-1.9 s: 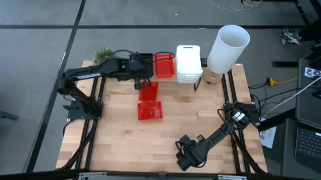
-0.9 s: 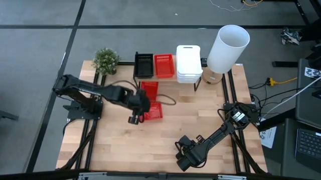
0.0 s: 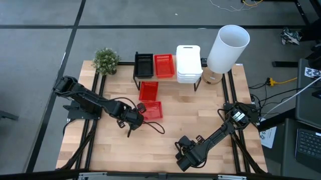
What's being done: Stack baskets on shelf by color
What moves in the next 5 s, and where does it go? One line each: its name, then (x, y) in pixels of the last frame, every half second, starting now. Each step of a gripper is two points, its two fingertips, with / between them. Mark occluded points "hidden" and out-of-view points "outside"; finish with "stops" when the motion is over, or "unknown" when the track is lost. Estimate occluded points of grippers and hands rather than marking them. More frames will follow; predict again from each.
red plastic basket: (150, 111) (150, 111) (153, 105) (156, 100) (162, 59) (161, 54) (163, 60) (163, 62) (163, 65) stops
red plastic basket: (148, 91) (148, 91) (148, 87) (148, 83) (147, 82) (147, 82) (147, 82) (147, 82) (147, 82) (147, 82) hidden
robot's left gripper: (139, 115)/(137, 117) (139, 116)/(138, 117) (141, 117)/(139, 118) (148, 126)/(148, 126) (166, 76)/(166, 76) (166, 67)/(166, 67) (167, 71)/(167, 71) (165, 72)/(165, 72) (164, 69)/(165, 71) (164, 72)/(164, 75) (133, 103)/(132, 106)
robot's right gripper: (187, 148)/(189, 146) (187, 148)/(189, 146) (187, 148)/(189, 147) (187, 148)/(189, 147) (187, 148)/(189, 147) (187, 149)/(189, 147) (187, 149)/(189, 147) (187, 149)/(189, 147) (187, 149)/(189, 147) (187, 149)/(189, 147) (172, 140)/(174, 138)

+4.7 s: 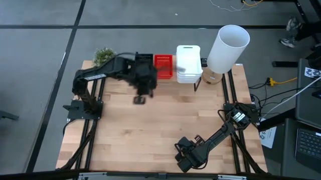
red plastic basket: hidden hidden (147, 82) (147, 82) (147, 82) (147, 82) (147, 82) (147, 82) (147, 85) (146, 95) (143, 104)
robot's left gripper: (150, 88)/(150, 91) (125, 112)/(124, 115) (124, 125)/(123, 128) (126, 126)/(125, 129) (126, 127)/(125, 129) stops
robot's right gripper: (186, 148)/(188, 146) (160, 132)/(161, 130) (153, 109)/(155, 108) (148, 97)/(150, 96) (144, 85)/(146, 84) (143, 83)/(144, 82) (144, 86)/(144, 86) (144, 85)/(144, 85) (145, 87)/(145, 87) (140, 102)/(140, 102) (139, 120)/(139, 120)

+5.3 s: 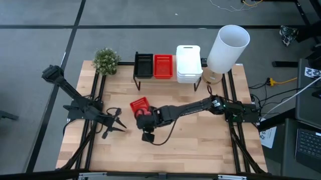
red plastic basket: (141, 108) (141, 107) (141, 109) (142, 109) (144, 109) (148, 107) (155, 83) (161, 65) (163, 64) stops
robot's left gripper: (127, 129)/(125, 131) (130, 119)/(129, 122) (130, 114)/(129, 117) (128, 114)/(127, 117) (125, 113)/(124, 116) (126, 111)/(126, 113) stops
robot's right gripper: (144, 127)/(144, 125) (146, 127)/(145, 118) (150, 127)/(149, 120) (154, 126)/(152, 119) (153, 123)/(153, 121) (152, 121)/(152, 121) (154, 99)/(154, 99) (162, 73)/(162, 73) (165, 74)/(165, 74) (167, 75)/(167, 75) (167, 76)/(167, 74)

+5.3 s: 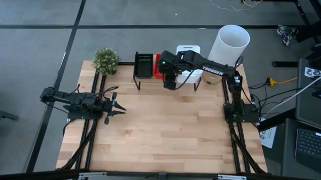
robot's right gripper: (166, 78)/(167, 74) (157, 81)/(157, 77) (160, 81)/(160, 77) (161, 72)/(162, 67) (168, 76)/(169, 72) (163, 85)/(164, 81) (163, 85)/(164, 80) (163, 84)/(163, 80) (168, 97)/(168, 93) (181, 111)/(181, 107) (196, 111)/(196, 107)

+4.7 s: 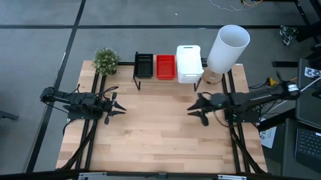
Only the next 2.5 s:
robot's right gripper: (187, 114)/(186, 110) (200, 111)/(200, 107) stops

